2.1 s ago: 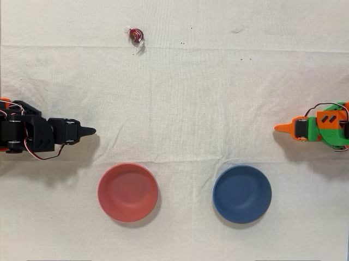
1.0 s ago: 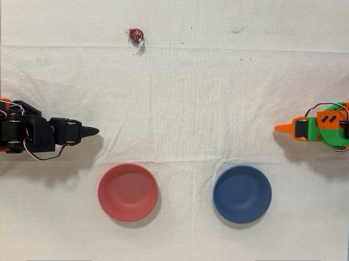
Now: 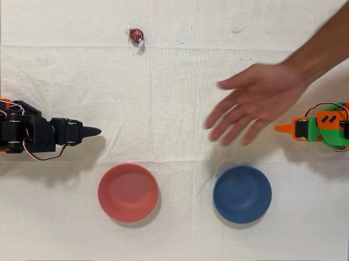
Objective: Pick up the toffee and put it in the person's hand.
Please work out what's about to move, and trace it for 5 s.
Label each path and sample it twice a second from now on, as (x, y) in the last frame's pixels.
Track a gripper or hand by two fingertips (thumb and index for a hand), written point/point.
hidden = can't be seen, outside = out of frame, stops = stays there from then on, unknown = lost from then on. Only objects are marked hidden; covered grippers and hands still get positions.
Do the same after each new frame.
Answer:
person's hand: (219, 84)/(206, 127) (196, 85)/(181, 125) (195, 80)/(180, 119) (196, 74)/(182, 115) (193, 71)/(179, 113) (190, 69)/(176, 111) (188, 68)/(175, 110) (184, 69)/(173, 111) stops
gripper: (97, 130)/(97, 130) (99, 131)/(99, 131) (101, 125)/(102, 125) (113, 107)/(119, 107) (126, 88)/(134, 85) (131, 68)/(146, 62) (136, 53)/(153, 45) (132, 47)/(147, 39) (136, 42)/(151, 35) (132, 37)/(146, 30) (132, 38)/(142, 34)

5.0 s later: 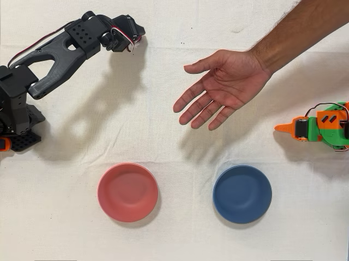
red wrapped toffee: (135, 36) (134, 37) (145, 40) (156, 68) (169, 87) (185, 94) (204, 98) (211, 99) (216, 101) (243, 85) (279, 60)
person's hand: (184, 68)/(174, 110) (186, 67)/(176, 110) (188, 71)/(177, 109) (184, 69)/(175, 114) (178, 60)/(171, 116) (173, 59)/(167, 120) (168, 60)/(166, 128) (167, 60)/(166, 131) (169, 62)/(167, 132) (192, 55)/(194, 120) (222, 38)/(232, 101)
gripper: (132, 38)/(142, 34) (132, 38)/(142, 34) (142, 40)/(152, 36) (154, 65)/(164, 63) (165, 88)/(175, 87) (186, 95)/(195, 95) (205, 98)/(215, 99) (212, 97)/(221, 98) (212, 97)/(223, 98) (193, 100)/(205, 100) (139, 114)/(141, 114)

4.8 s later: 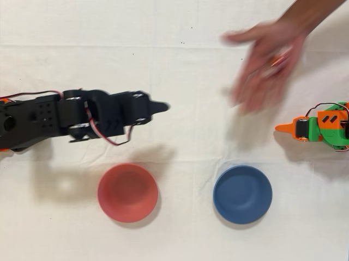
gripper: (159, 108)/(166, 108) (116, 121)/(116, 121) (98, 125)/(98, 125) (94, 128)/(94, 128) (93, 128)/(93, 128) (92, 127)/(92, 127) (91, 127)/(91, 127) (96, 127)/(96, 127) stops

